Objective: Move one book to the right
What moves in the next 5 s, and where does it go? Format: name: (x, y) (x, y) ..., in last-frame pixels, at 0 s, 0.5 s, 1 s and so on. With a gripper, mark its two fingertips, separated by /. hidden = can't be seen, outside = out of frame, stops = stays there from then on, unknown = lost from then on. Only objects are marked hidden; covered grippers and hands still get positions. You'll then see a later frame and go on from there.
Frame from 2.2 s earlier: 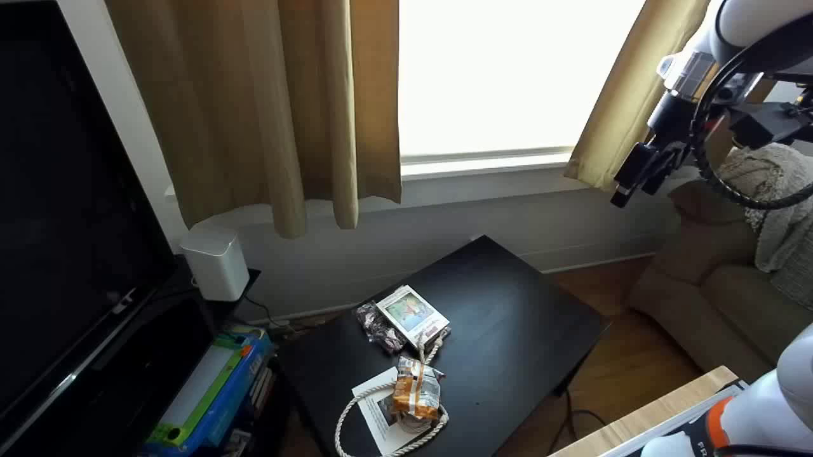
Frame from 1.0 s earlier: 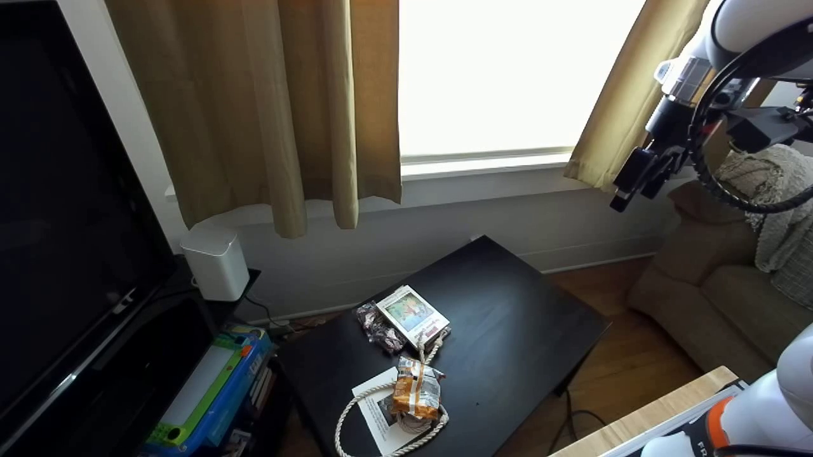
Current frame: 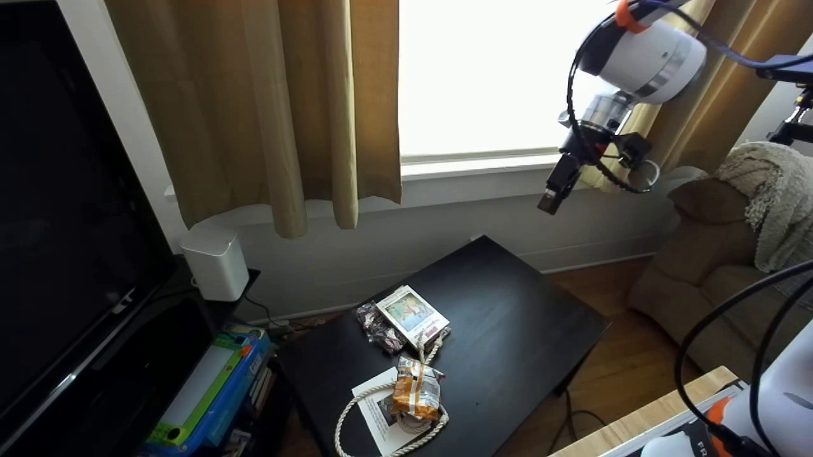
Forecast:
gripper: (550, 213)/(545, 211) (515, 243)/(514, 232) (514, 241)/(512, 230) (493, 254)/(489, 247) (464, 281)/(455, 279) (457, 308)/(447, 305) (455, 309)/(445, 306) (460, 323)/(450, 318) (461, 326)/(448, 322) (457, 324)/(444, 318) (451, 322)/(438, 317)

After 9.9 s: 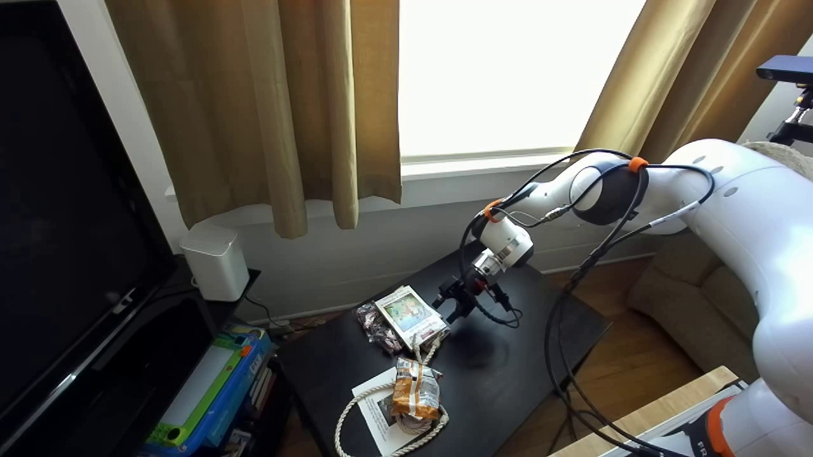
white book with colorful cover picture: (410, 316) (410, 316) (410, 316) (410, 316) (408, 316) (413, 317) (427, 314) (445, 308) (455, 303) (461, 298) (464, 296)
gripper: (449, 322)/(435, 309) (446, 321)/(431, 309) (446, 328)/(431, 316) (446, 329)/(432, 318) (443, 331)/(436, 325) (444, 332)/(442, 331) (459, 329)/(457, 327) (476, 324)/(475, 322) (488, 316)/(486, 315) (490, 312)/(488, 310) (496, 309)/(494, 308)

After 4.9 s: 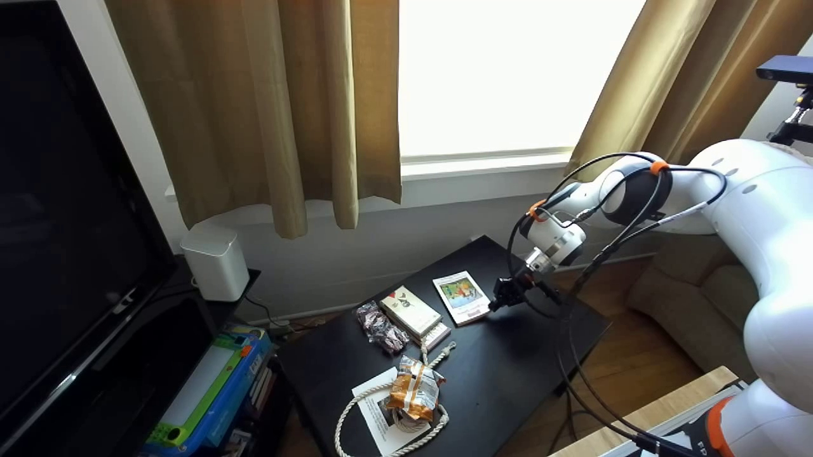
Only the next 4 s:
gripper: (493, 310)/(491, 309) (501, 303)/(499, 302) (500, 297)/(498, 297) (509, 298)/(500, 296) (513, 286)/(494, 284) (507, 278)/(484, 277) (519, 270)/(493, 271) (524, 262)/(496, 265) (524, 255)/(496, 259)

